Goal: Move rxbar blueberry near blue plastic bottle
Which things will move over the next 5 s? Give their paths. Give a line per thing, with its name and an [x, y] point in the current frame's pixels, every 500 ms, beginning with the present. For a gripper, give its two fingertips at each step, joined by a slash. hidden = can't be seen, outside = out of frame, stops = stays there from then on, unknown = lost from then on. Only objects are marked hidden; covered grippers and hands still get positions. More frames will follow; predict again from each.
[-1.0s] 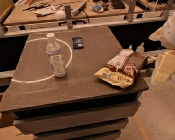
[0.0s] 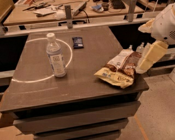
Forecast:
robot gripper: [138, 72]/[139, 29] [127, 67]/[132, 29] [117, 62]/[125, 29] [106, 58]/[118, 30] [96, 55]/[111, 31] [85, 52]/[104, 32] [78, 51]/[97, 33] [73, 50]/[92, 33] [71, 50]/[88, 34] [71, 47]/[82, 37] [71, 46]/[78, 38]

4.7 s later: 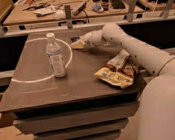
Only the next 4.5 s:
dark blue rxbar blueberry: [77, 42] [75, 42] [76, 44] [77, 47] [79, 49] [79, 57] [77, 64] [75, 68] [75, 70] [77, 72]
robot gripper: [71, 46]/[80, 37] [71, 45]/[77, 38] [73, 46]/[77, 40] [77, 47]/[78, 43] [80, 48]/[79, 45] [81, 56]/[80, 54] [79, 62]/[78, 60] [77, 66]/[76, 63] [80, 72]/[79, 57] [85, 76]/[88, 48]

